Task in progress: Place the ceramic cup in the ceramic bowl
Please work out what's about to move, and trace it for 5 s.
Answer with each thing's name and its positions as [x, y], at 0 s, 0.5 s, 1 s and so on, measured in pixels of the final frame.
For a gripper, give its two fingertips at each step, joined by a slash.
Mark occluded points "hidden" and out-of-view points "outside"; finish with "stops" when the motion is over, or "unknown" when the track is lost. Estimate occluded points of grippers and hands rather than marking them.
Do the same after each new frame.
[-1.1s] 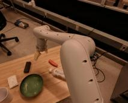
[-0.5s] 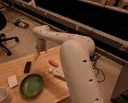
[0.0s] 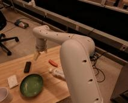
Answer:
robot gripper: [35, 61]/[47, 53] [36, 60]/[45, 53] [36, 60]/[44, 54] [37, 60]/[43, 55] [37, 60]/[42, 55] [37, 59]/[41, 56] [31, 64]/[37, 58] [21, 72]/[30, 60] [12, 78]/[25, 63] [10, 82]/[20, 68] [7, 85]/[16, 73]

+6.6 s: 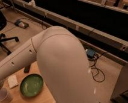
white ceramic cup: [4, 96] [4, 96] [4, 96] [4, 96] [4, 96] [4, 96] [4, 96] [4, 95] [5, 94] [5, 94] [7, 93]
robot gripper: [0, 96]/[3, 90] [1, 100]/[6, 94] [0, 97]/[5, 91] outside outside [0, 99]/[3, 94] [0, 100]/[4, 95] [1, 96]/[6, 92] [2, 92]/[7, 88] [2, 94]/[6, 89] [3, 92]/[7, 87]

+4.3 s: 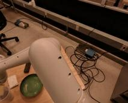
white ceramic cup: [4, 95] [6, 93] [8, 92] [10, 90] [11, 89] [13, 88] [13, 93] [12, 93] [11, 93] [10, 93] [11, 93]
robot gripper: [1, 95]/[5, 90] [3, 93]/[7, 88] [4, 91]/[8, 86] [6, 89]/[9, 85] [8, 86]/[10, 83] [10, 84]/[12, 81] [12, 82]/[14, 80] [10, 86]/[12, 83] [8, 89]/[10, 87] [6, 93]/[8, 90] [3, 93]/[5, 90]

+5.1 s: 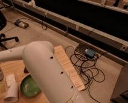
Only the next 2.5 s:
white ceramic cup: [12, 93] [12, 93] [12, 93] [12, 93] [12, 93] [14, 92]
robot gripper: [2, 93]/[5, 90] [3, 95]/[5, 92] [3, 96]/[5, 92] [8, 95]/[9, 90] [17, 97]/[17, 93] [21, 97]/[20, 93]

